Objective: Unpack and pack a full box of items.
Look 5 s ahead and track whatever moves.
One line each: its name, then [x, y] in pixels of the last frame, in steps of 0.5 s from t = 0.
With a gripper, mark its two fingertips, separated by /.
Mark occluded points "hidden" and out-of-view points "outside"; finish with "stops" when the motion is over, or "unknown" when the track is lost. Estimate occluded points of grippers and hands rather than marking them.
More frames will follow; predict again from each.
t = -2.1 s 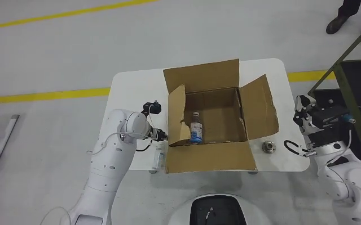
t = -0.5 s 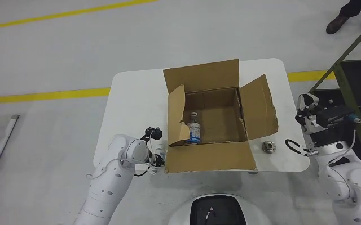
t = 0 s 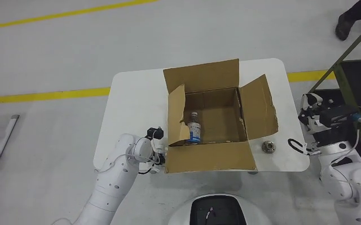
small white spray bottle: [159, 156] [160, 155] [148, 126] [150, 106] [177, 100] [210, 96] [213, 106] [187, 104] [171, 102] [180, 101] [200, 104]
robot's left gripper: [145, 156]/[170, 164] [155, 160]/[162, 162] [141, 139]/[148, 140] [150, 110]/[158, 112] [162, 108]/[169, 112] [205, 101]/[212, 108] [208, 111]/[215, 116] [182, 111]/[190, 115] [160, 110]/[168, 112] [156, 116]/[163, 118] [201, 112]/[208, 116]
robot's right gripper: [304, 94]/[304, 94] [305, 93]/[306, 93] [303, 93]/[303, 93] [304, 94]/[304, 94] [305, 95]/[306, 95] [309, 95]/[309, 95] [317, 96]/[317, 96] [316, 96]/[317, 96] [316, 96]/[316, 96] [315, 95]/[316, 95] [318, 95]/[319, 95]

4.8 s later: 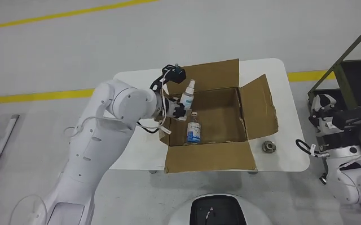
small white spray bottle: [186, 101] [212, 105] [222, 105] [224, 110] [224, 114] [216, 117] [209, 125] [208, 128] [207, 131] stops
robot's left gripper: [181, 108]/[189, 112] [202, 112]/[209, 117] [216, 113]/[224, 117] [217, 120]/[226, 121] [222, 123]/[230, 123] [212, 126]/[221, 124] [206, 130]/[214, 129] [194, 131]/[222, 124] [202, 101]/[237, 96] [179, 88]/[217, 86] [136, 91]/[174, 87]
robot's right gripper: [316, 95]/[317, 94] [323, 96]/[324, 96] [322, 95]/[322, 95] [322, 95]/[322, 95] [317, 94]/[318, 94] [319, 96]/[319, 96] [322, 95]/[323, 95] [322, 95]/[322, 95] [324, 91]/[324, 91] [321, 90]/[321, 90] [314, 92]/[314, 92]

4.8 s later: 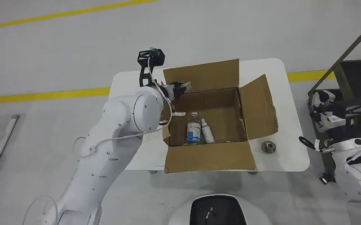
round metal flange: [269, 147] [269, 147] [269, 147] [269, 147] [269, 147] [269, 147] [269, 147] [269, 147] [269, 147] [268, 147] [273, 141]
robot's left gripper: [154, 87]/[193, 85] [129, 96]/[166, 90] [127, 91]/[165, 90] [107, 104]/[145, 113] [119, 115]/[154, 129] stops
robot's right gripper: [315, 92]/[316, 92] [312, 93]/[312, 93] [308, 97]/[308, 97] [301, 103]/[301, 103] [290, 121]/[291, 121] [290, 136]/[290, 136] [286, 145]/[286, 145] [275, 147]/[281, 143] [264, 150]/[276, 142] [264, 149]/[275, 142] [266, 148]/[272, 144]

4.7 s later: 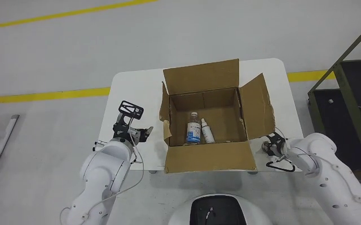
round metal flange: [268, 147] [277, 137] [286, 128] [291, 122] [292, 122] [272, 119] [243, 111] [228, 111] [222, 113] [217, 116] [213, 120]
robot's right gripper: [264, 149]/[274, 142] [267, 147]/[271, 144] [276, 131]/[281, 129] [296, 120]/[296, 120] [295, 121]/[295, 120] [275, 118]/[274, 115] [243, 108]/[246, 106] [226, 111]/[230, 108] [224, 112]/[228, 109] [211, 114]/[214, 111] [209, 118]/[213, 116]

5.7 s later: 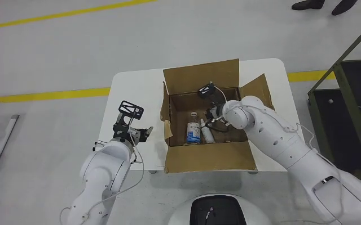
robot's left gripper: [119, 115]/[154, 129] [119, 115]/[154, 129] [119, 115]/[154, 129] [119, 115]/[154, 129] [119, 115]/[154, 129] [118, 114]/[153, 127] [164, 112]/[169, 115] [180, 118]/[181, 118] [183, 123]/[183, 123] [172, 109]/[187, 127] [166, 106]/[189, 134]
robot's right gripper: [202, 115]/[214, 108] [239, 71]/[239, 71] [316, 81]/[316, 81] [309, 88]/[310, 87] [272, 91]/[272, 91] [237, 103]/[238, 102] [235, 104]/[235, 104] [231, 106]/[232, 106] [230, 107]/[230, 107] [260, 70]/[260, 70] [257, 59]/[257, 59]

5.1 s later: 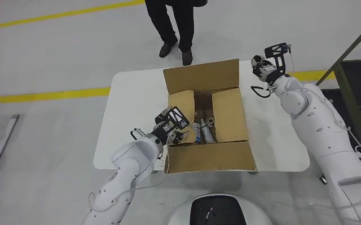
brown cardboard box: [208, 118] [206, 119] [204, 125] [204, 125] [204, 125] [204, 125] [204, 125] [204, 125] [204, 123] [204, 121] [204, 120]
robot's left gripper: [166, 106]/[189, 134] [161, 102]/[188, 130] [149, 102]/[178, 130] [144, 101]/[174, 129] [149, 107]/[176, 141] [142, 140]/[161, 178] [143, 146]/[162, 183] [162, 181]/[166, 194] [180, 179]/[180, 179] [181, 157]/[182, 157] [184, 139]/[184, 139]
robot's right gripper: [252, 60]/[252, 60] [231, 63]/[231, 63] [226, 77]/[226, 77] [224, 96]/[224, 95] [222, 100]/[222, 99] [221, 101]/[222, 101] [221, 102]/[221, 102] [220, 101]/[220, 101] [220, 102]/[220, 102] [222, 94]/[222, 94] [240, 70]/[240, 70]

